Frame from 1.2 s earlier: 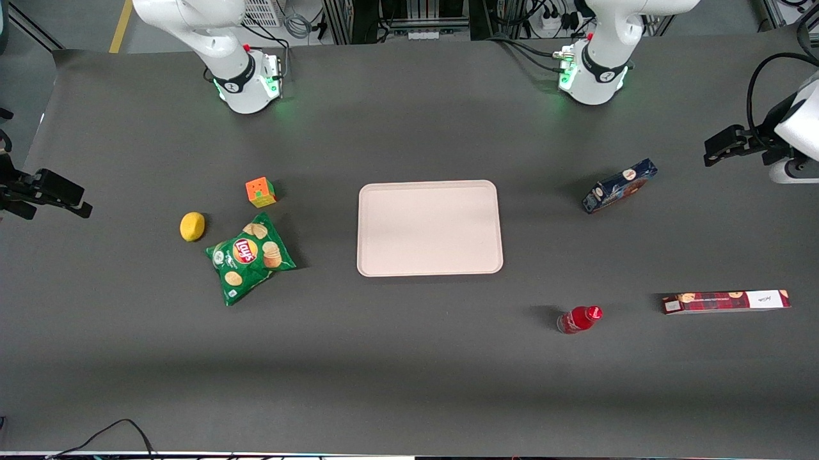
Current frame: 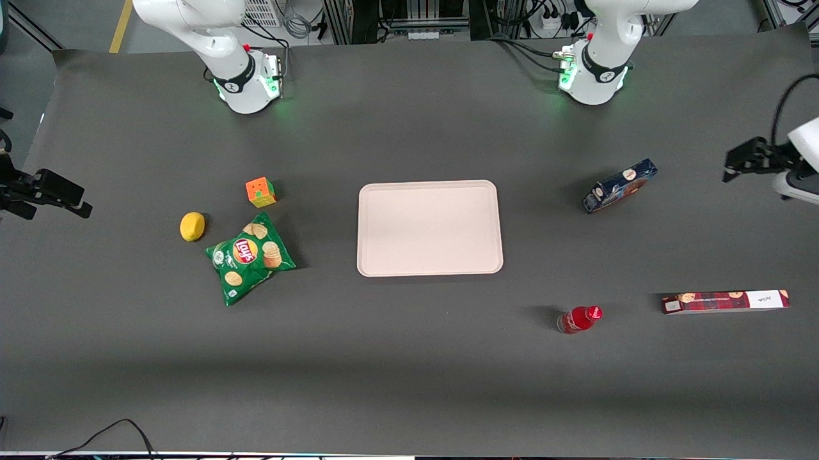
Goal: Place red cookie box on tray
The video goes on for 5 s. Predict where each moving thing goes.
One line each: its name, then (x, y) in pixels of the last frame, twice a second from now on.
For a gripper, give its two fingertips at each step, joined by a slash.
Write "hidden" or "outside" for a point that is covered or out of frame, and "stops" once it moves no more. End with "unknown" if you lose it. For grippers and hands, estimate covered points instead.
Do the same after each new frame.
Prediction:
red cookie box: (726, 302) (726, 302) (726, 302) (726, 302) (726, 302) (726, 302) (727, 302) (730, 302) (726, 297) (676, 255) (582, 227)
gripper: (723, 178)/(777, 193) (780, 216)/outside (768, 260)/(792, 300) (741, 276)/(757, 313) (727, 283)/(741, 319) (714, 282)/(725, 316) (712, 293)/(719, 312) (714, 300)/(719, 311) (721, 296)/(729, 307) (674, 255)/(686, 263) (556, 222)/(570, 226)

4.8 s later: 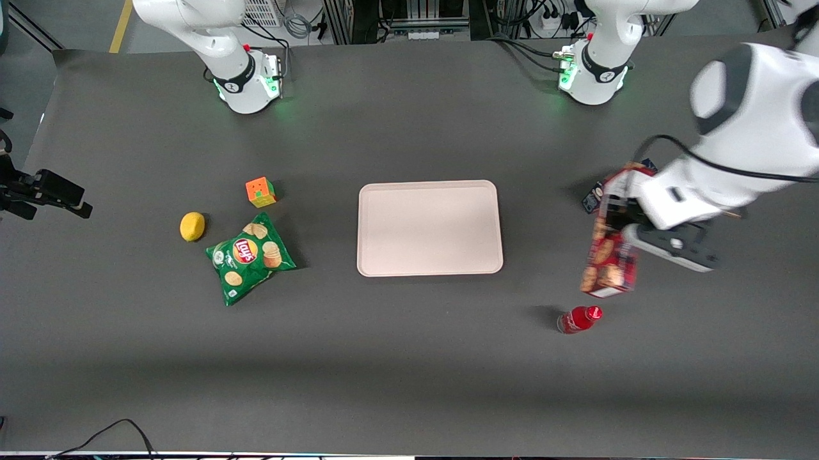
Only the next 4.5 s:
red cookie box: (617, 231) (533, 221) (498, 227) (493, 223) stops
gripper: (604, 233)/(618, 239) (523, 227)/(536, 229) (491, 232)/(501, 233) (482, 223)/(492, 223) (482, 224)/(492, 224) (482, 226)/(494, 225) (473, 227)/(506, 225) (495, 236)/(532, 234) (593, 235)/(639, 235) (669, 204)/(720, 197)

